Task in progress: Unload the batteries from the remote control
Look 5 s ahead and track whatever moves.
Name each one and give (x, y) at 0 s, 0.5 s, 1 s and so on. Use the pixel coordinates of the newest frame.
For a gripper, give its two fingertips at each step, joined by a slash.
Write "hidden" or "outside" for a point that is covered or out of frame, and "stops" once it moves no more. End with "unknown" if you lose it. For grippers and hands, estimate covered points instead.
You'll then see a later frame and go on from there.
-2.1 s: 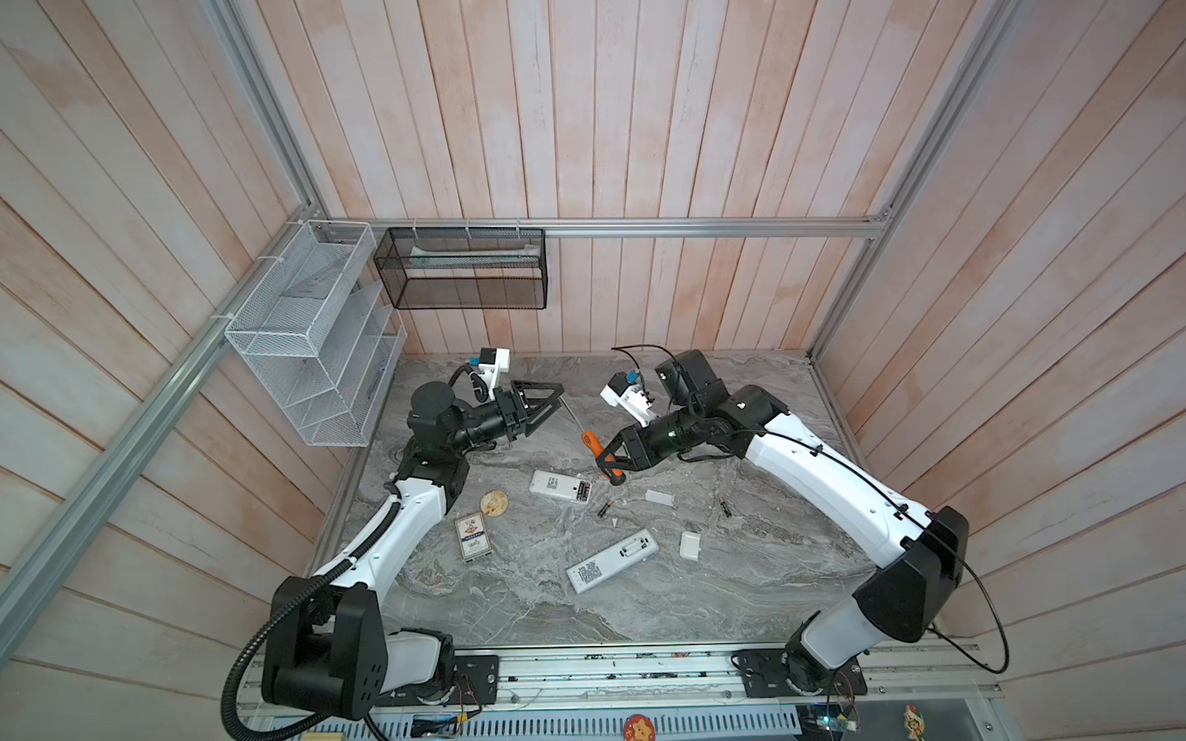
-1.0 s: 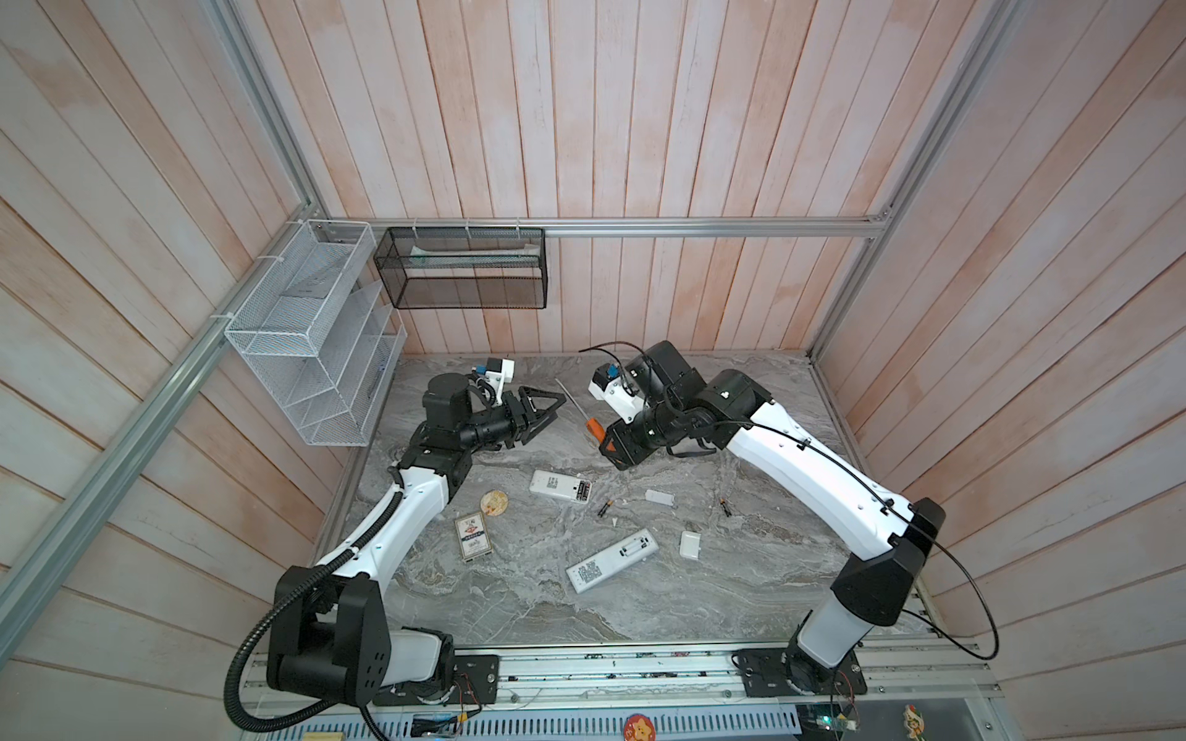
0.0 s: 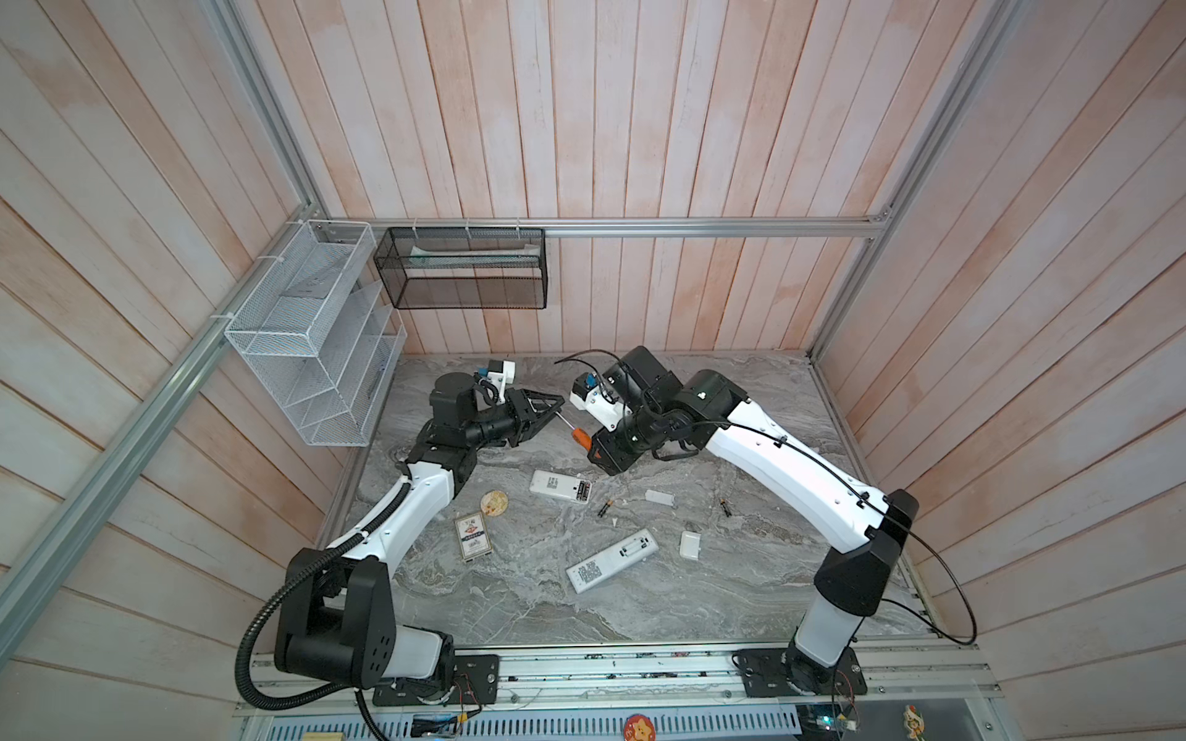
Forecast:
orange-handled screwdriver: (587, 443) (586, 446) (588, 452) (589, 441) (589, 422) (589, 413) (589, 411) (589, 411) (602, 430) stops
robot's left gripper: (560, 407)/(563, 400) (561, 401)/(562, 400) (561, 411)/(561, 410) (560, 402)/(561, 401) (553, 387)/(553, 386) (554, 383)/(554, 381) (552, 382)/(552, 380) (549, 392)/(547, 379) (513, 413)/(514, 382) (547, 434)/(545, 400) (562, 417)/(559, 398)
robot's right gripper: (590, 459)/(600, 450) (587, 459)/(597, 450) (572, 449)/(598, 427) (644, 384)/(672, 391) (641, 401)/(650, 422) (590, 407)/(600, 423) (587, 411)/(593, 421) (591, 412)/(594, 418) (610, 433)/(616, 432) (610, 436)/(617, 428) (601, 438)/(608, 431)

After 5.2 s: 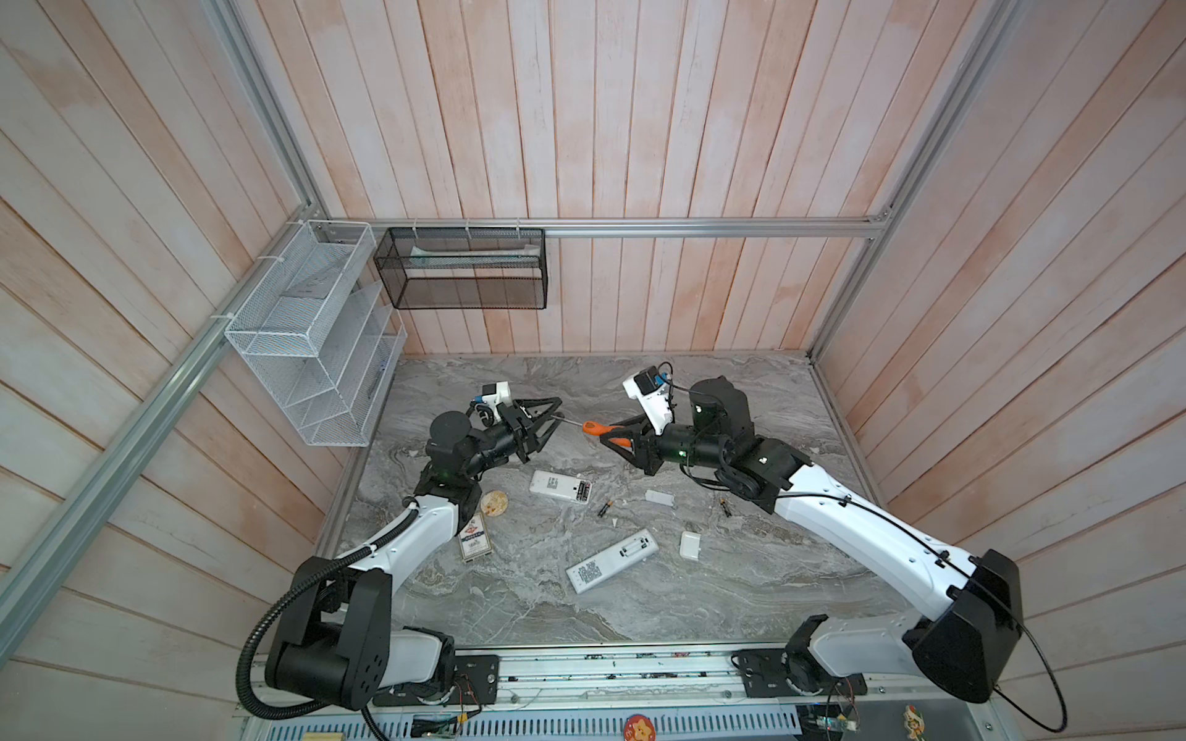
orange-handled screwdriver: (597, 430) (593, 426) (591, 425) (590, 427) (605, 421) (646, 409) (678, 408) (672, 418) (671, 426) (671, 418) (668, 397)
short white remote control: (560, 485) (560, 485) (560, 485) (560, 485) (560, 485) (560, 485) (560, 485) (560, 485) (560, 485) (567, 489) (582, 504)
robot's left gripper: (562, 413)/(559, 400) (559, 401)/(559, 400) (553, 400)/(552, 398) (549, 402)/(549, 401) (535, 419)/(531, 393) (529, 426)/(560, 414) (546, 462)/(562, 503) (551, 466)/(557, 505) (557, 473)/(561, 499) (561, 480)/(567, 501) (576, 494)/(585, 516)
robot's right gripper: (601, 438)/(608, 431) (595, 437)/(611, 425) (599, 420)/(608, 428) (590, 425)/(596, 430) (591, 425)/(596, 429) (659, 404)/(666, 406) (680, 411)/(689, 410) (673, 419)/(681, 417) (673, 427)/(681, 426) (674, 418)/(682, 417) (670, 402)/(677, 401)

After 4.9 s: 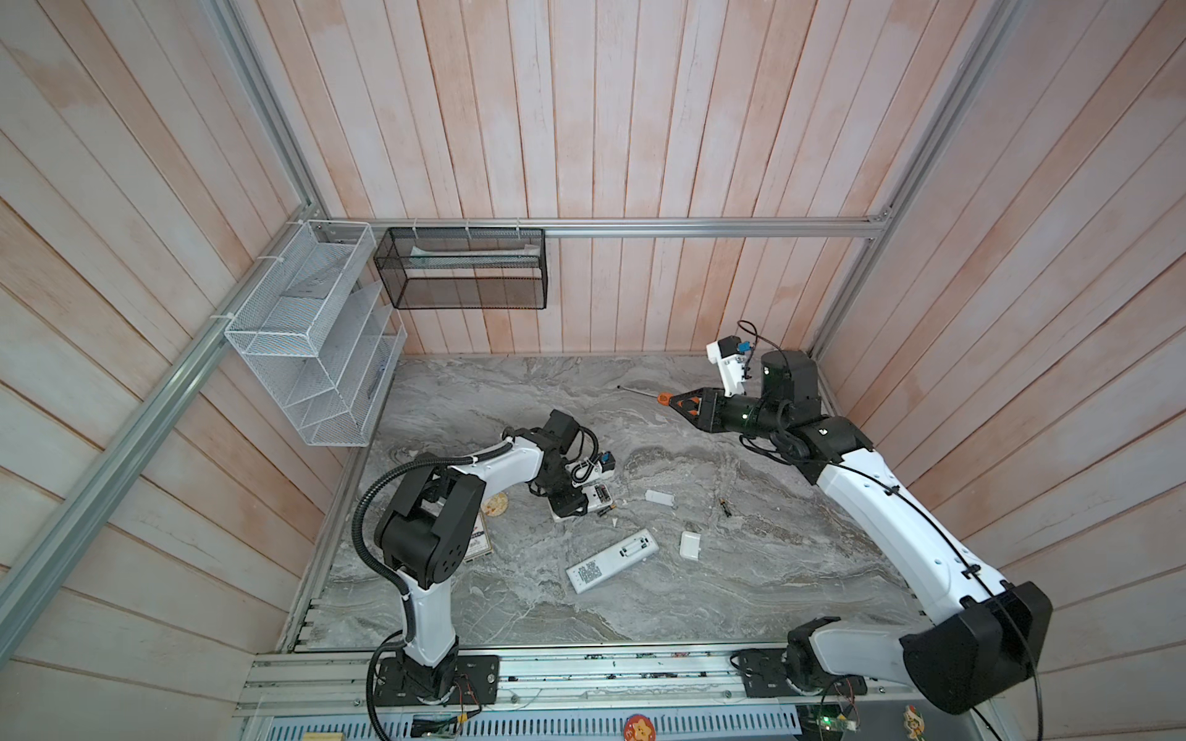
orange-handled screwdriver: (669, 400) (663, 378) (642, 370) (633, 385) (638, 401) (647, 430) (652, 461) (649, 463) (641, 454) (632, 455) (631, 461)
short white remote control: (582, 504) (584, 504) (584, 504) (584, 504) (584, 504) (584, 504) (584, 504) (587, 511) (587, 522) stops
small black battery: (604, 511) (610, 524) (615, 536) stops
robot's left gripper: (575, 493)/(583, 513) (573, 493)/(586, 519) (562, 496)/(576, 523) (549, 501)/(565, 532) (549, 498)/(564, 527) (558, 502)/(569, 526) (561, 503)/(570, 522) (562, 510)/(571, 530) (559, 524)/(568, 544) stops
robot's right gripper: (671, 401)/(678, 401) (664, 378)/(671, 378) (642, 368)/(650, 371) (626, 380)/(635, 382) (634, 400)/(643, 402) (645, 427)/(654, 428) (650, 459)/(659, 461) (648, 460)/(657, 462) (638, 443)/(647, 445) (628, 451)/(637, 453) (626, 456)/(636, 458)

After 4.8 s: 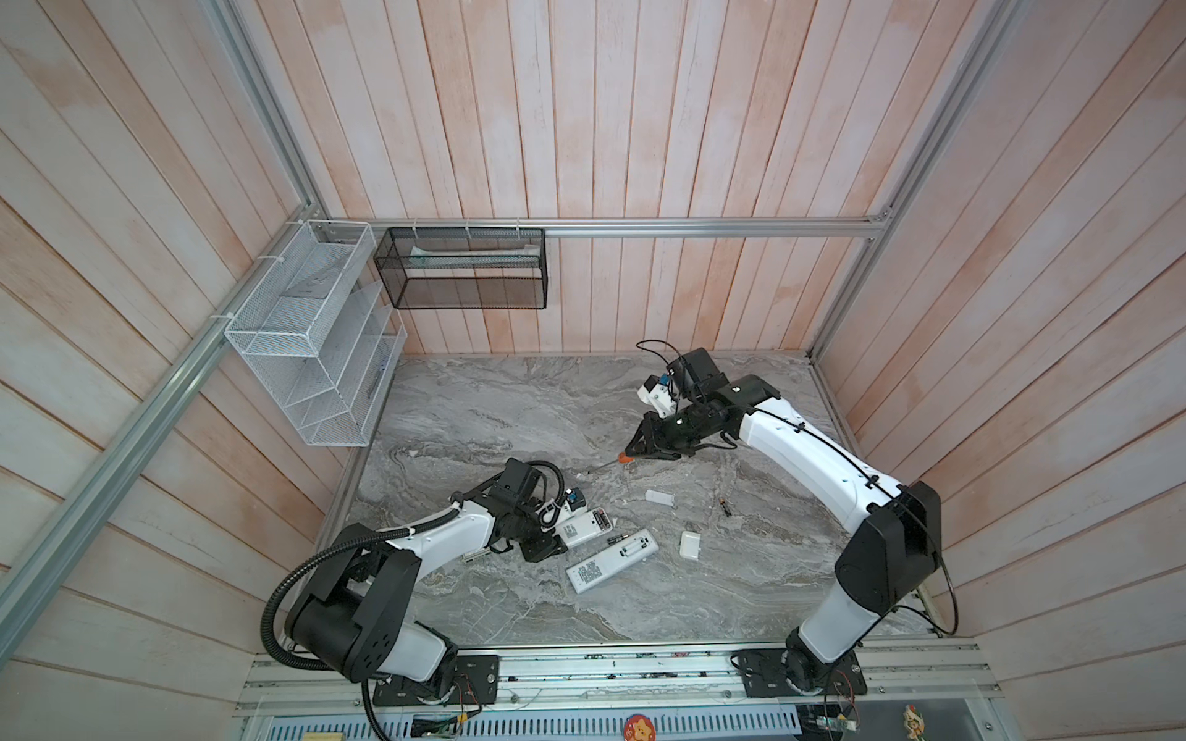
orange-handled screwdriver: (630, 458) (631, 466) (636, 482) (643, 502) (646, 511) (648, 511) (649, 511) (651, 514) (652, 519) (648, 516) (646, 506)
robot's right gripper: (626, 453)/(636, 455) (629, 461)/(638, 463) (633, 479)/(642, 480) (640, 502)/(650, 504) (642, 505)/(652, 506) (644, 507)/(654, 508) (645, 506)/(654, 508) (646, 507)/(656, 509) (651, 515)/(661, 517) (643, 509)/(653, 511) (642, 505)/(652, 507)

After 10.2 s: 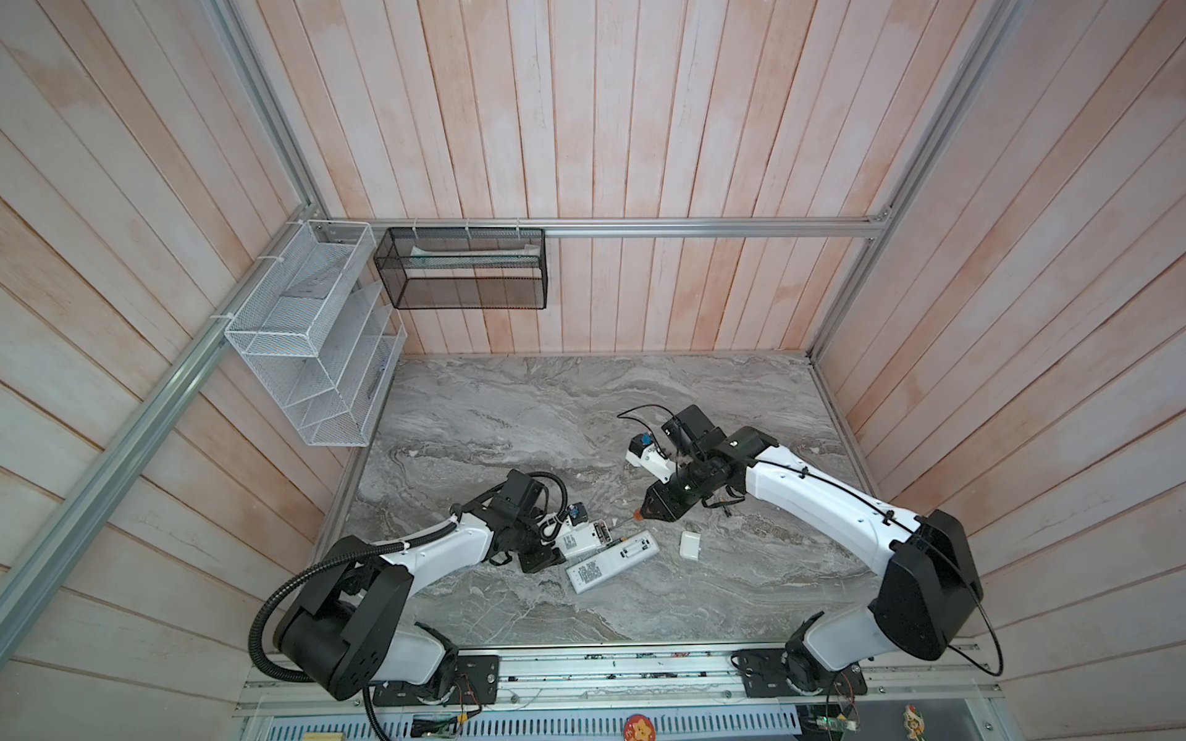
orange-handled screwdriver: (643, 513) (643, 513) (642, 512) (641, 510) (639, 508) (640, 509) (641, 510) (641, 514) (630, 509) (610, 509) (597, 513)
robot's right gripper: (642, 514)/(650, 508) (642, 515)/(650, 509) (643, 514)/(650, 508) (642, 506)/(649, 500) (639, 509)/(646, 504) (639, 511)/(647, 506) (640, 514)/(648, 509) (640, 520)/(648, 515) (630, 511)/(639, 506) (608, 521)/(617, 513) (608, 521)/(617, 513)

